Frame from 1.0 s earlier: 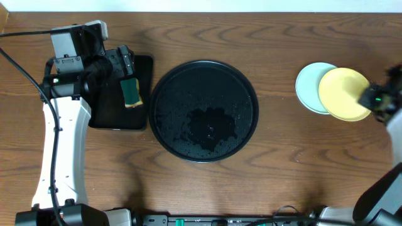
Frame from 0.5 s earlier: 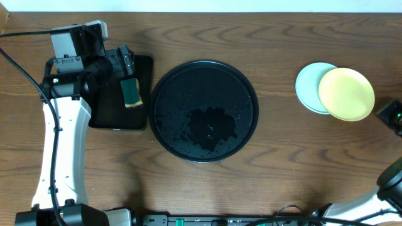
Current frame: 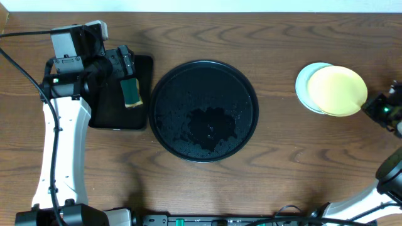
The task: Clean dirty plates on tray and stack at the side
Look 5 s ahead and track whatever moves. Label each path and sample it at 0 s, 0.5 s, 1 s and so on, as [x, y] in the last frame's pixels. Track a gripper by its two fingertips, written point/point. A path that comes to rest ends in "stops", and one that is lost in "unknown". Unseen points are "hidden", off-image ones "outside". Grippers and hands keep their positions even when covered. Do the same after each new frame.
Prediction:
yellow plate: [337, 91] [320, 86] stops
robot's left gripper: [106, 60]/[132, 55] [106, 60]/[132, 55] [106, 60]/[132, 55] [106, 60]/[132, 55] [106, 60]/[132, 55] [106, 60]/[132, 55] [106, 60]/[132, 55] [106, 60]/[132, 55] [106, 60]/[132, 55] [104, 62]/[132, 58] [119, 112]/[151, 118]
robot's right gripper: [362, 100]/[362, 100] [359, 83]/[361, 84] [289, 84]/[316, 82] [288, 85]/[315, 82] [318, 157]/[374, 132] [300, 158]/[348, 140] [287, 129]/[327, 117] [281, 134]/[315, 125] stops

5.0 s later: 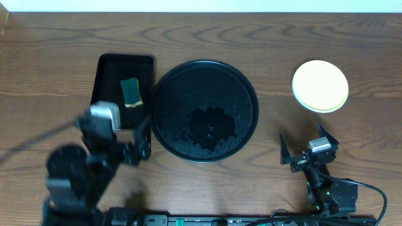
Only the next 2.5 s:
robot's left gripper: [119, 112]/[151, 118] [120, 116]/[152, 125] [122, 127]/[150, 129] [117, 128]/[145, 128] stops

